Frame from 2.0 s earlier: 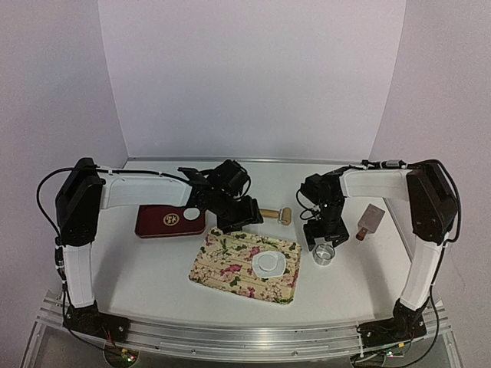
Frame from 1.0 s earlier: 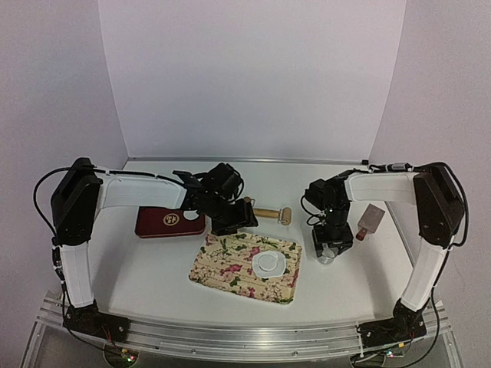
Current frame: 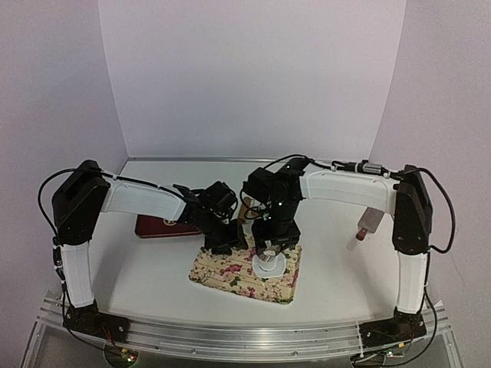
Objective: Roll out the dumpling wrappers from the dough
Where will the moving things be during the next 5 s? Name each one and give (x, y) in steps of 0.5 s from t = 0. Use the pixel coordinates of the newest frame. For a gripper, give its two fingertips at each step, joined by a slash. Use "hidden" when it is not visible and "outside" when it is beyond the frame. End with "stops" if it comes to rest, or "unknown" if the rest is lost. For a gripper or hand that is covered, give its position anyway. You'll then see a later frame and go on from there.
metal ring cutter: (267, 252) (268, 261) (268, 261) (269, 260) (269, 261) (268, 261) (268, 261) (270, 262) (271, 264) (272, 266) (271, 268)
left gripper: (217, 254)/(246, 248) (206, 257)/(234, 251) (204, 250)/(233, 244) (204, 250)/(233, 242) (204, 250)/(233, 243) (203, 250)/(233, 243) (203, 250)/(232, 243) (204, 251)/(233, 244) (204, 252)/(234, 245) (207, 264)/(236, 255) (209, 275)/(238, 265)
right gripper: (259, 252)/(280, 249) (257, 263)/(280, 258) (258, 264)/(281, 259) (259, 261)/(282, 257) (259, 262)/(281, 258) (258, 264)/(280, 259) (258, 264)/(281, 259) (260, 266)/(282, 260) (261, 267)/(283, 262) (262, 269)/(283, 265) (261, 271)/(282, 267)

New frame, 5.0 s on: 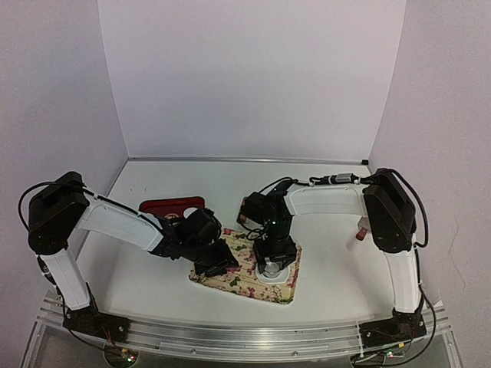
left gripper: (209, 275)/(237, 265) (203, 275)/(231, 263) (197, 272)/(225, 258) (192, 271)/(221, 256) (190, 270)/(218, 254) (200, 263)/(230, 251) (244, 249)/(277, 248) (248, 256)/(282, 260) (245, 258)/(278, 260) stops
right gripper: (261, 271)/(282, 267) (260, 273)/(281, 268) (258, 274)/(279, 269) (254, 273)/(277, 268) (251, 268)/(276, 264) (258, 256)/(288, 252) (292, 247)/(319, 248) (290, 255)/(309, 259) (283, 256)/(297, 262) (278, 260)/(289, 266) (277, 260)/(285, 268)

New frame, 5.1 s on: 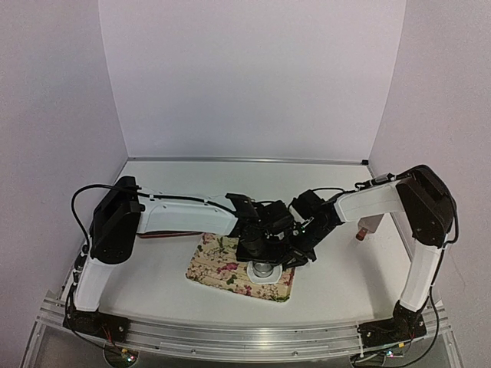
left gripper: (244, 258)/(275, 260) (244, 258)/(275, 260) (244, 258)/(275, 260) (242, 259)/(272, 261) (241, 255)/(272, 257) (239, 245)/(275, 248) (232, 265)/(265, 261) (236, 291)/(259, 280) (218, 300)/(241, 287) (186, 292)/(213, 270) (185, 279)/(214, 259)
right gripper: (277, 261)/(284, 268) (277, 261)/(283, 269) (276, 273)/(283, 278) (281, 264)/(287, 270) (298, 258)/(303, 266) (308, 255)/(315, 265) (304, 251)/(316, 259) (297, 241)/(311, 245) (285, 252)/(299, 254) (272, 245)/(288, 246) (270, 247)/(282, 247)

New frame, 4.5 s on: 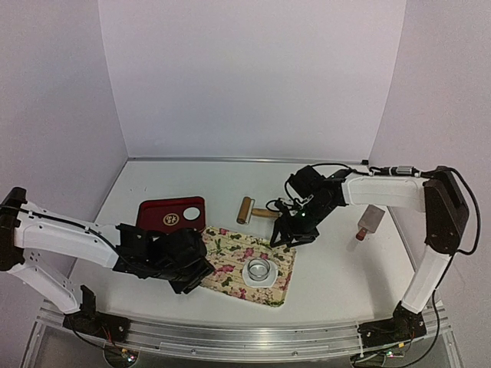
metal ring cutter: (259, 269) (258, 272) (257, 275) (265, 283) (264, 283) (269, 280) (265, 274) stops
floral cutting board: (239, 265) (239, 267) (239, 269) (252, 275) (254, 274) (264, 270) (267, 263) stops
flat white dough sheet: (260, 273) (259, 276) (259, 278) (266, 287) (265, 287) (268, 284) (263, 278) stops
left gripper: (186, 292)/(213, 270) (185, 279)/(214, 259) (184, 266)/(214, 248) (193, 258)/(225, 244) (182, 271)/(209, 257) (197, 255)/(220, 247) (215, 235)/(234, 232) (205, 227)/(235, 222) (218, 251)/(249, 243) (224, 266)/(251, 261) (226, 271)/(249, 267)
right gripper: (272, 245)/(288, 246) (270, 247)/(282, 247) (268, 249)/(275, 247) (290, 265)/(297, 263) (296, 274)/(311, 274) (294, 262)/(311, 265) (290, 254)/(309, 257) (282, 254)/(302, 257) (276, 261)/(291, 261) (270, 268)/(280, 265) (268, 269)/(276, 266)

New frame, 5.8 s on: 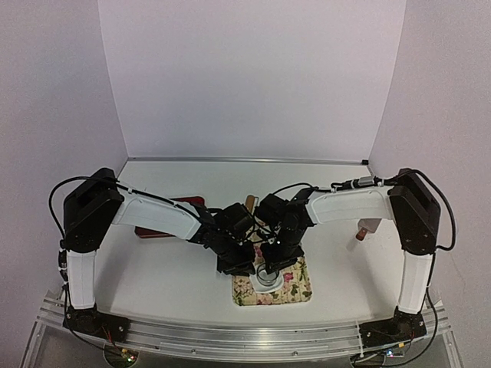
left gripper: (232, 274)/(253, 272) (229, 276)/(251, 273) (214, 276)/(239, 269) (227, 288)/(251, 281) (240, 294)/(263, 286) (257, 291)/(278, 282) (264, 288)/(283, 280) (259, 286)/(276, 281) (257, 285)/(271, 282) (254, 285)/(270, 281) (250, 283)/(270, 278)
right gripper: (268, 273)/(274, 270) (269, 274)/(275, 271) (269, 274)/(275, 271) (269, 274)/(275, 271) (269, 274)/(275, 270) (270, 273)/(277, 269) (271, 273)/(277, 269) (270, 273)/(276, 270) (270, 274)/(276, 270) (272, 273)/(279, 270) (275, 271)/(284, 270)

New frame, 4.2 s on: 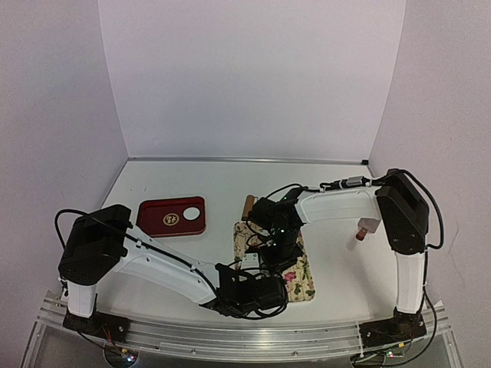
metal ring cutter: hidden hidden hidden hidden (268, 274) (269, 273) (271, 273) (272, 272) (274, 270) (274, 270) (275, 266)
left gripper: (256, 285)/(271, 282) (252, 284)/(270, 279) (248, 283)/(269, 276) (245, 281)/(269, 273) (241, 280)/(268, 270) (245, 279)/(272, 269) (250, 277)/(277, 268) (252, 276)/(278, 268) (251, 276)/(277, 268) (248, 276)/(274, 268) (246, 273)/(272, 266)
right gripper: (270, 274)/(276, 270) (273, 272)/(281, 270) (276, 270)/(286, 269) (280, 269)/(291, 269) (283, 267)/(296, 269) (281, 265)/(293, 268) (279, 263)/(289, 266) (278, 265)/(287, 267) (278, 267)/(286, 268) (277, 266)/(284, 267) (278, 262)/(284, 264)

